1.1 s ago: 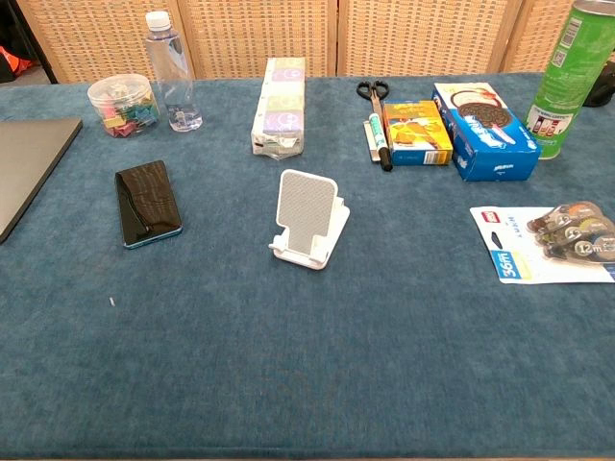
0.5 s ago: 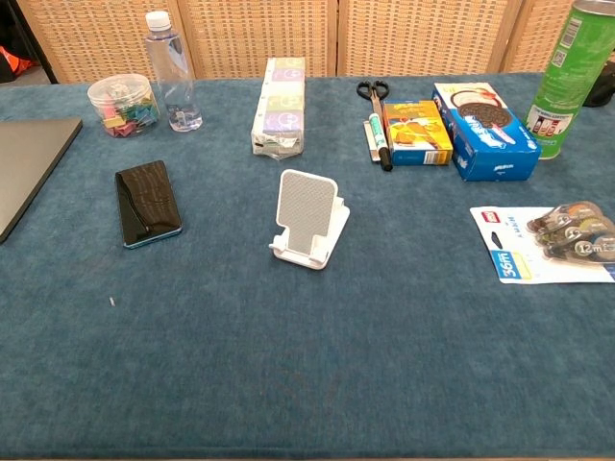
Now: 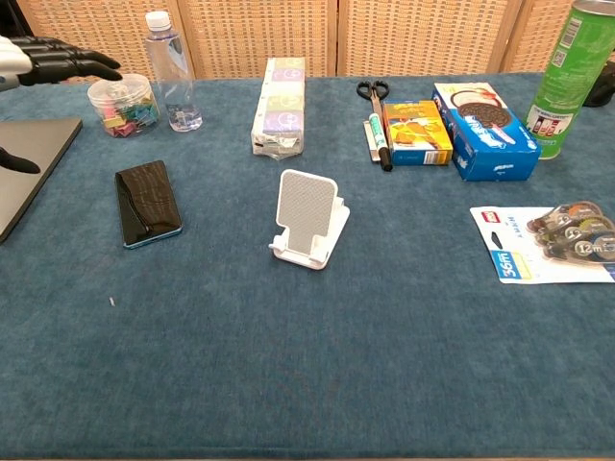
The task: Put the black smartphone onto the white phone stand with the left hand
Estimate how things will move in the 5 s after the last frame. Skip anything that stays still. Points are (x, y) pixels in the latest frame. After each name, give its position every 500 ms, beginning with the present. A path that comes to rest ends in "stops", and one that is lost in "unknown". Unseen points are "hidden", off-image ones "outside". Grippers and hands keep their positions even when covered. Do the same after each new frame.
black smartphone: (148, 204) (148, 204) (148, 204) (148, 204) (137, 205) (151, 120) (204, 62) (260, 88) (291, 122) (300, 134) (302, 139)
robot's left hand: (86, 122) (147, 180) (158, 201) (155, 220) (138, 221) (151, 147) (203, 95) (254, 138) (280, 157) (292, 173) (292, 174)

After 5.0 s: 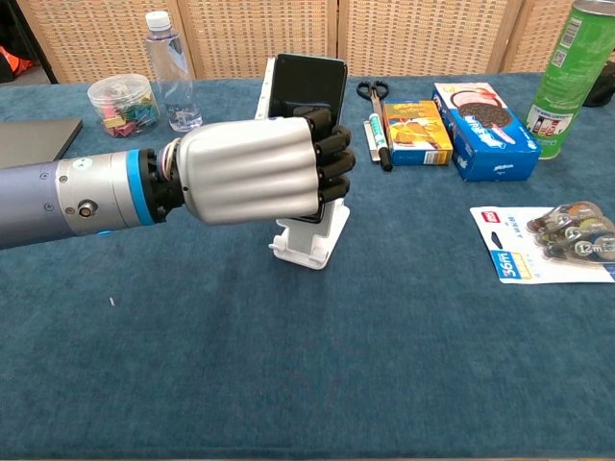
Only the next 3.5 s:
black smartphone: (302, 139) (308, 150) (313, 160) (308, 171) stops
robot's left hand: (292, 174) (301, 184) (304, 193) (303, 206) (320, 211) (320, 211) (313, 178) (186, 71)

